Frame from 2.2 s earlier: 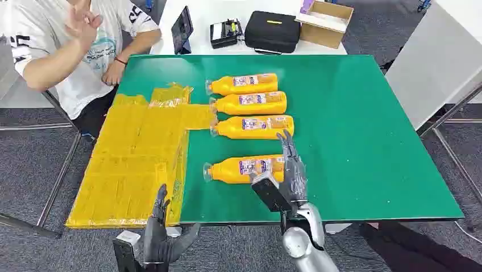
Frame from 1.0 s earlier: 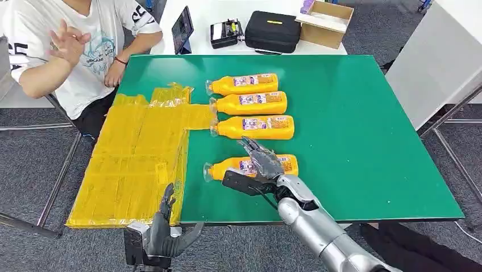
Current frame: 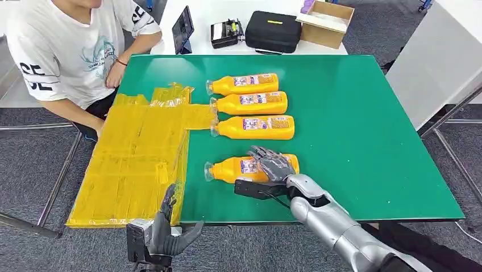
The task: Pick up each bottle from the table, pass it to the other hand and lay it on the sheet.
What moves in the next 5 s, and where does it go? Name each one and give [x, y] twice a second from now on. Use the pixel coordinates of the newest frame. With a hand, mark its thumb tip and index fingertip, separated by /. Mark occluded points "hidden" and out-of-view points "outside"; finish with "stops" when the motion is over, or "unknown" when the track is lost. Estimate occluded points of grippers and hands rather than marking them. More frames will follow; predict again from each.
orange detergent bottle: [254, 169] [256, 169] [256, 168] [249, 162] [258, 139] [261, 141] [223, 164] [205, 175] [193, 186] [180, 195] [174, 198]
orange detergent bottle: [254, 127] [254, 127] [254, 127] [254, 127] [254, 127] [254, 127] [254, 127] [254, 127] [254, 127] [256, 129] [265, 149]
left robot hand: [202, 222]/[173, 185] [202, 221]/[173, 184] [203, 221]/[174, 184] [202, 222]/[174, 185] [198, 218]/[172, 179] [198, 217]/[178, 170] [201, 224]/[186, 169] [200, 224]/[186, 174] [198, 218]/[179, 179] [189, 214]/[172, 172] [184, 210]/[172, 168]
right robot hand: [254, 185]/[248, 152] [258, 185]/[255, 151] [258, 184]/[255, 154] [255, 179]/[253, 150] [260, 162]/[274, 133] [256, 165]/[279, 137] [223, 188]/[241, 159] [208, 200]/[223, 169] [199, 209]/[210, 177] [194, 219]/[197, 185] [190, 224]/[192, 188]
human hand on the left: [108, 126]/[102, 140] [108, 126]/[102, 140] [108, 126]/[102, 140] [108, 126]/[102, 140] [108, 126]/[102, 140] [108, 126]/[102, 140] [108, 126]/[102, 140] [108, 125]/[103, 139] [108, 122]/[104, 136] [157, 72]/[162, 78] [232, 148]/[236, 160]

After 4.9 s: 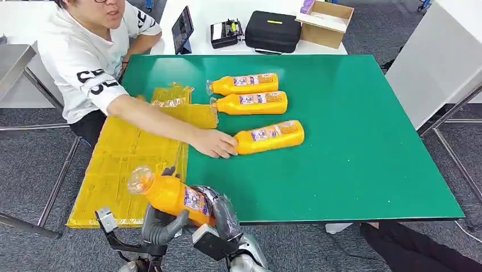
orange detergent bottle: [175, 198] [172, 200] [171, 201] [158, 194] [129, 174] [99, 154] [109, 148] [127, 156] [134, 159] [138, 161] [140, 162]
orange detergent bottle: [264, 138] [267, 173] stops
left robot hand: [186, 212]/[172, 168] [181, 207]/[170, 172] [183, 208]/[169, 176] [173, 199]/[154, 171] [149, 175]/[114, 159] [124, 151]/[74, 147] [134, 158]/[118, 125] [147, 172]/[151, 140] [153, 175]/[161, 144] [157, 177]/[165, 145] [161, 182]/[168, 145]
right robot hand: [191, 223]/[193, 187] [188, 225]/[191, 189] [188, 225]/[191, 190] [196, 218]/[199, 181] [217, 198]/[220, 159] [237, 178]/[241, 137] [236, 168]/[255, 120] [215, 169]/[247, 113] [206, 173]/[239, 115] [200, 177]/[231, 119] [193, 181]/[222, 125]
human hand on the left: [234, 140]/[236, 151] [230, 163]/[236, 179] [187, 125]/[192, 138] [118, 79]/[121, 84] [112, 100]/[112, 109] [107, 122]/[102, 134] [106, 127]/[100, 140] stops

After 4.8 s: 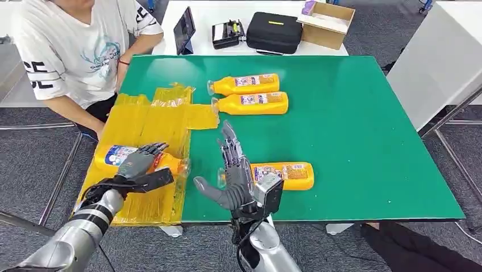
orange detergent bottle: [140, 162] [141, 163] [139, 163] [139, 163] [139, 163] [139, 163] [139, 163] [141, 149] [144, 89] stops
orange detergent bottle: [267, 177] [267, 177] [267, 177] [267, 177] [267, 177] [267, 177] [267, 177] [266, 177] [266, 177] [273, 179] [281, 182]
left robot hand: [160, 177]/[167, 145] [163, 188]/[170, 146] [165, 171]/[149, 130] [114, 130]/[56, 108] [117, 128]/[63, 104] [151, 180]/[108, 149] [158, 180]/[116, 148] [169, 177]/[131, 144] [172, 179]/[135, 144] stops
right robot hand: [196, 179]/[226, 122] [189, 184]/[216, 129] [187, 188]/[212, 132] [185, 191]/[209, 137] [188, 192]/[215, 141] [258, 174]/[258, 133] [256, 180]/[257, 138] [255, 191]/[248, 151] [255, 192]/[247, 152] [269, 190]/[259, 150] [284, 189]/[270, 149]
human hand on the left: [107, 128]/[101, 141] [108, 129]/[102, 142] [108, 129]/[101, 142] [106, 129]/[100, 142] [106, 129]/[100, 142] [106, 128]/[100, 141] [104, 75]/[110, 84] [124, 130]/[117, 141] [123, 82]/[119, 96] [116, 42]/[120, 48] [108, 1]/[122, 0]

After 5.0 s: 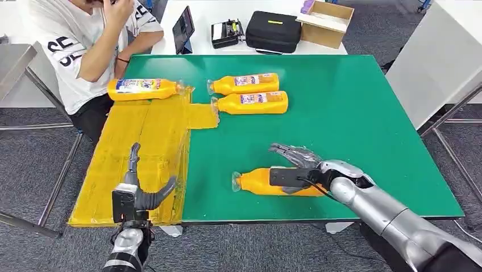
orange detergent bottle: [281, 182] [281, 182] [281, 182] [281, 182] [279, 184] [276, 184] [274, 179] [272, 173] [261, 169] [249, 165] [223, 173]
left robot hand: [175, 177]/[137, 144] [176, 179]/[139, 145] [177, 179]/[140, 146] [178, 179]/[140, 146] [180, 178]/[144, 145] [181, 178]/[147, 145] [182, 179]/[148, 147] [182, 180]/[148, 148] [192, 195]/[168, 154] [202, 209]/[187, 160] [209, 219]/[199, 167]
right robot hand: [284, 189]/[270, 149] [281, 196]/[269, 158] [295, 198]/[284, 161] [303, 198]/[294, 163] [294, 200]/[290, 164] [287, 199]/[285, 163] [286, 196]/[285, 162] [287, 193]/[287, 163] [270, 194]/[278, 163] [253, 195]/[269, 162] [227, 205]/[244, 169]
human hand on the left: [108, 1]/[122, 0] [110, 1]/[124, 0] [156, 26]/[165, 28] [175, 35]/[184, 33] [176, 33]/[186, 30] [170, 36]/[178, 36] [156, 39]/[164, 43] [141, 41]/[148, 48] [135, 40]/[142, 48] [129, 39]/[135, 48] [124, 38]/[130, 47]

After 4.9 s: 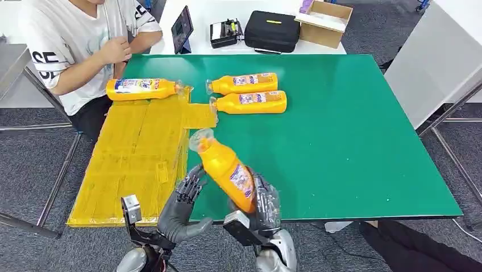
orange detergent bottle: [227, 171] [209, 177] [194, 189] [182, 199] [180, 200] [181, 199] [184, 193] [185, 186] [144, 149] [108, 128] [117, 135]
orange detergent bottle: [250, 104] [250, 104] [254, 106] [259, 117] [262, 152] [264, 173] stops
orange detergent bottle: [243, 84] [243, 84] [243, 84] [243, 84] [243, 84] [243, 84] [243, 84] [243, 84] [244, 85] [244, 96] [246, 121]
left robot hand: [211, 219]/[202, 167] [202, 216]/[186, 168] [198, 210]/[185, 165] [194, 205]/[182, 163] [189, 203]/[175, 161] [189, 202]/[174, 161] [197, 201]/[182, 165] [200, 195]/[187, 158] [159, 146]/[139, 119] [129, 122]/[81, 107] [136, 152]/[146, 116]
right robot hand: [230, 204]/[248, 168] [215, 210]/[229, 173] [204, 219]/[211, 180] [195, 226]/[197, 185] [192, 227]/[196, 186] [190, 226]/[194, 183] [190, 220]/[191, 173] [189, 215]/[200, 163] [181, 205]/[195, 151] [212, 195]/[205, 141] [249, 159]/[291, 102]
human hand on the left: [125, 38]/[131, 47] [122, 37]/[128, 47] [184, 75]/[189, 85] [229, 112]/[233, 123] [228, 144]/[232, 157] [188, 141]/[193, 153] [87, 82]/[97, 94] [86, 136]/[80, 151] [89, 157]/[82, 171] stops
human hand on the right: [115, 76]/[114, 87] [115, 76]/[114, 87] outside outside outside outside [112, 76]/[111, 86] [109, 48]/[116, 56] [185, 79]/[200, 75] [206, 101]/[221, 98] [203, 125]/[224, 120]

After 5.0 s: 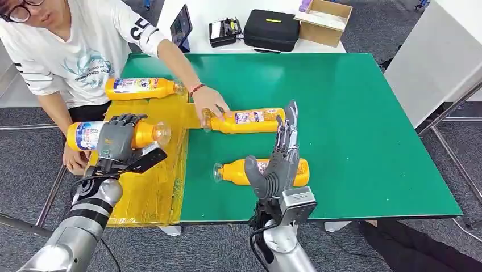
orange detergent bottle: [117, 135] [128, 162] [128, 162] [134, 167] [133, 166] [133, 166] [133, 166] [133, 166] [133, 166] [129, 143] [131, 120]
orange detergent bottle: [246, 121] [252, 130] stops
left robot hand: [136, 152]/[146, 116] [147, 177]/[158, 149] [149, 179]/[158, 150] [159, 189]/[158, 146] [155, 179]/[154, 144] [138, 170]/[114, 139] [120, 162]/[74, 135] [116, 159]/[62, 134] [125, 159]/[74, 133] [134, 159]/[87, 131] [138, 161]/[94, 132]
right robot hand: [249, 159]/[291, 102] [233, 156]/[288, 104] [229, 158]/[279, 107] [221, 162]/[266, 113] [215, 164]/[256, 117] [224, 164]/[250, 120] [232, 164]/[244, 123] [238, 168]/[242, 130] [241, 182]/[238, 141] [251, 190]/[242, 149] [265, 190]/[255, 151]
human hand on the left: [88, 156]/[83, 171] [87, 156]/[81, 174] [99, 147]/[89, 165] [102, 158]/[99, 168] outside outside outside outside outside outside [5, 243]/[1, 254]
human hand on the right: [203, 125]/[224, 120] [201, 128]/[227, 125] [75, 41]/[78, 57] [47, 68]/[38, 80] outside outside outside outside [94, 161]/[117, 144] [90, 146]/[111, 128] [91, 121]/[110, 104]

